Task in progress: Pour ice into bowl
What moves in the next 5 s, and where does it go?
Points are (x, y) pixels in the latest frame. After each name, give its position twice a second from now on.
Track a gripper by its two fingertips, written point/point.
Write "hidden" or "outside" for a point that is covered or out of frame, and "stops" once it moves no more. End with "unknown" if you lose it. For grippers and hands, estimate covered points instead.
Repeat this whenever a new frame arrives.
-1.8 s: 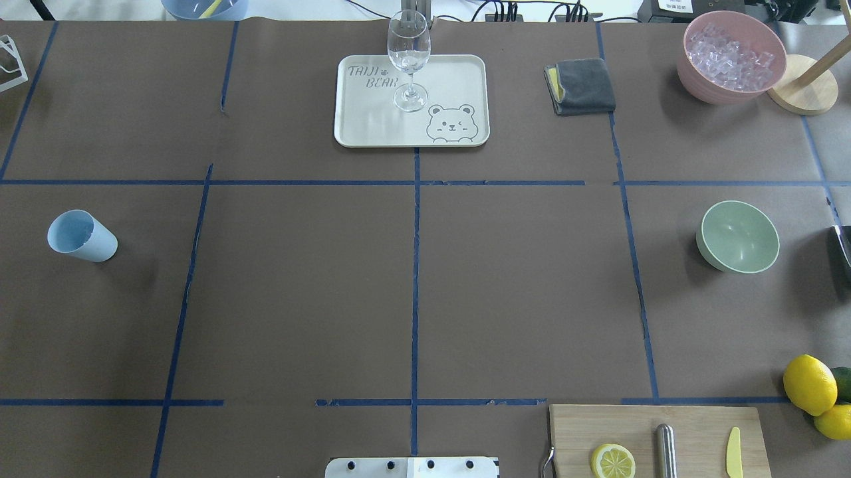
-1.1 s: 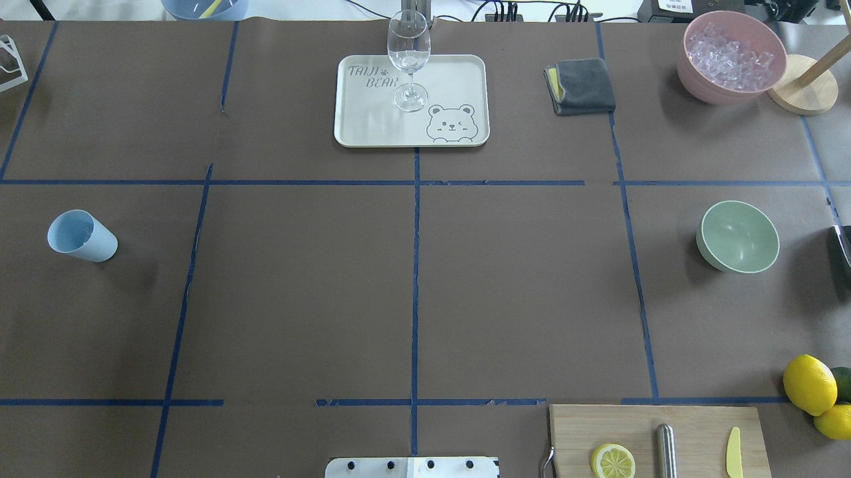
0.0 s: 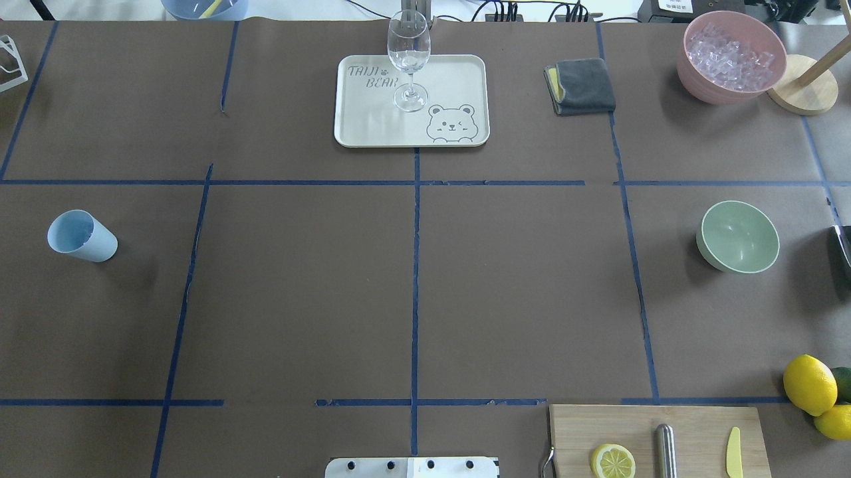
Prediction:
green bowl: (738, 238) (738, 238) (738, 238) (738, 238) (735, 240) (717, 232) (669, 205) (566, 214) (465, 226) (449, 231) (432, 236)
robot's right gripper: outside outside (762, 234)/(803, 226) (744, 238)/(779, 234) (750, 240)/(773, 237) (752, 234)/(754, 233) (696, 199)/(698, 199) (602, 188)/(604, 187) (499, 228)/(501, 228) (450, 244)/(452, 244) (449, 245)/(451, 246)

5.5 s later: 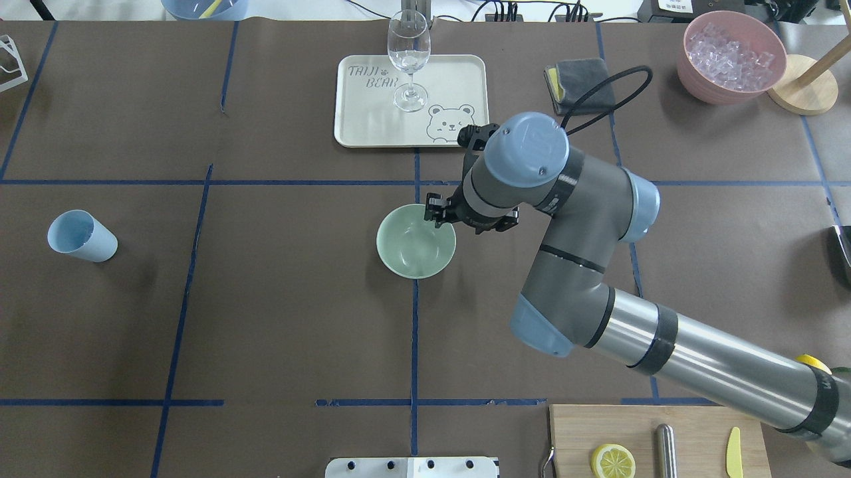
robot's left gripper: outside outside outside outside outside outside outside (5, 146)/(54, 162) (17, 178)/(69, 188) (28, 207)/(81, 212) (43, 222)/(94, 225)
robot's right gripper: (439, 226)/(471, 231) (507, 155)/(562, 159) (674, 128)/(729, 117) outside outside outside stops

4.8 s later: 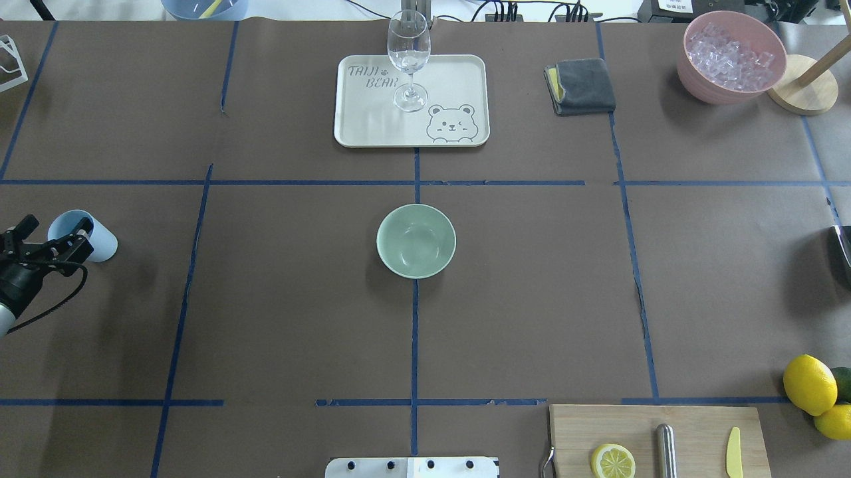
light blue cup: (82, 236) (82, 236) (82, 236) (82, 236) (87, 234) (101, 228) (142, 216) (217, 196) (293, 176) (340, 181) (368, 201)
clear ice cubes: hidden hidden hidden hidden hidden hidden hidden hidden (311, 174) (339, 185) (368, 204)
robot's left gripper: (37, 218)/(89, 221) (47, 228)/(97, 230) (61, 235)/(110, 236) (70, 239)/(117, 240) (86, 235)/(121, 236) (101, 229)/(135, 233) (143, 215)/(175, 227) (189, 197)/(221, 214) (285, 167)/(317, 188) (328, 176)/(359, 198) (351, 183)/(372, 211)

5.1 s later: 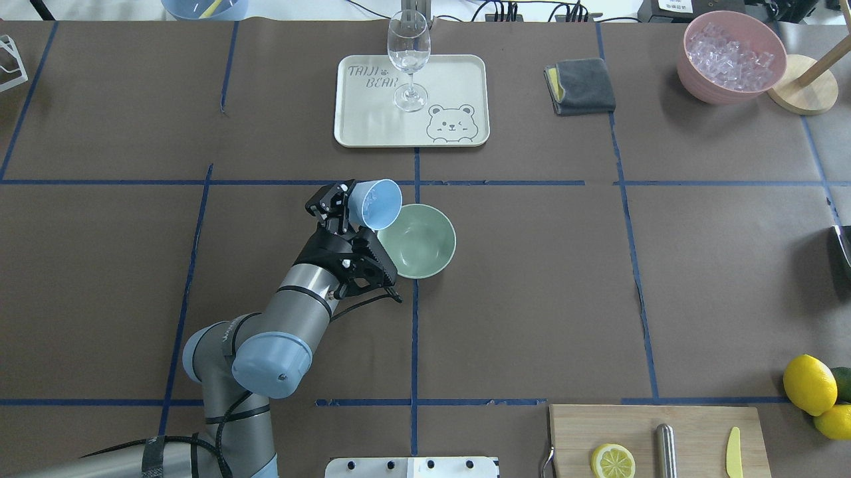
light blue cup: (372, 204) (374, 203) (364, 194) (357, 186) (360, 188) (375, 199) (378, 196) (376, 179) (362, 162) (311, 167) (210, 179)
clear ice cubes: (372, 207) hidden hidden hidden (412, 239) (417, 246) stops
robot's left gripper: (353, 182)/(372, 211) (359, 177)/(367, 207) (353, 166)/(354, 195) (352, 160)/(345, 185) (355, 162)/(344, 185) (376, 175)/(362, 197) (375, 176)/(362, 198) (370, 145)/(369, 172) (348, 128)/(368, 162) (298, 153)/(330, 182) (204, 172)/(240, 191)

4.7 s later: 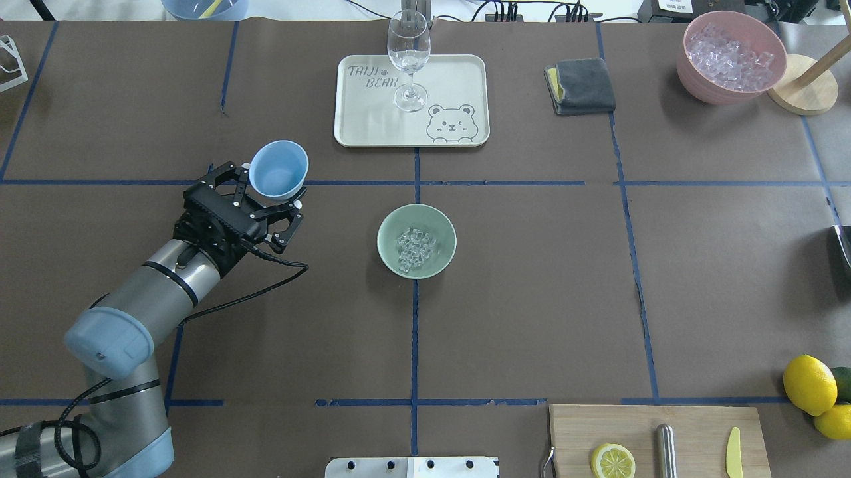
light blue cup: (279, 171) (177, 185) (93, 210) (75, 212) (60, 215) (64, 221) (70, 228) (73, 231) (75, 235) stops
robot's left gripper: (267, 161)/(301, 187) (172, 182)/(207, 198) (94, 208)/(128, 218) (60, 210)/(95, 216) (60, 217)/(95, 222) (62, 221)/(96, 227) (71, 230)/(105, 235) (74, 233)/(107, 238) (74, 235)/(109, 240) (66, 236)/(113, 244) (64, 234)/(111, 241)

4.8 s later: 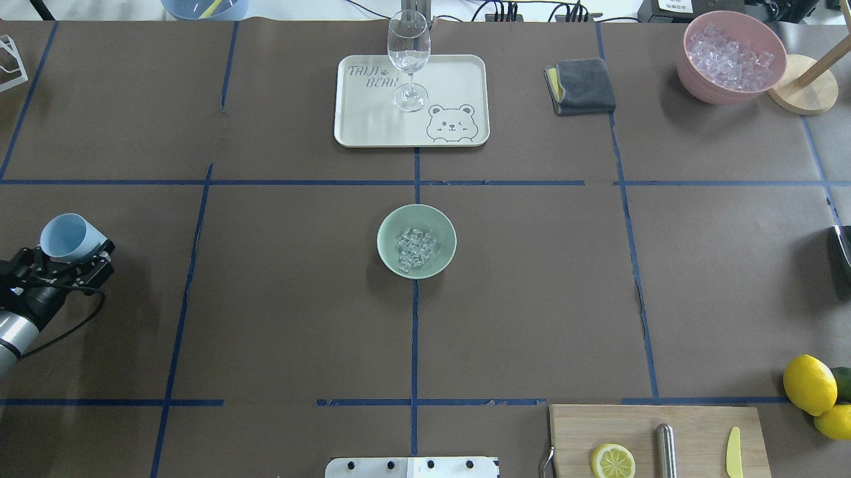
robot's left gripper: (65, 235)/(112, 243) (64, 232)/(111, 239) (64, 232)/(111, 239) (60, 231)/(107, 239) (46, 221)/(93, 232) (25, 202)/(74, 214) (12, 181)/(61, 199) outside/(23, 180) outside outside outside

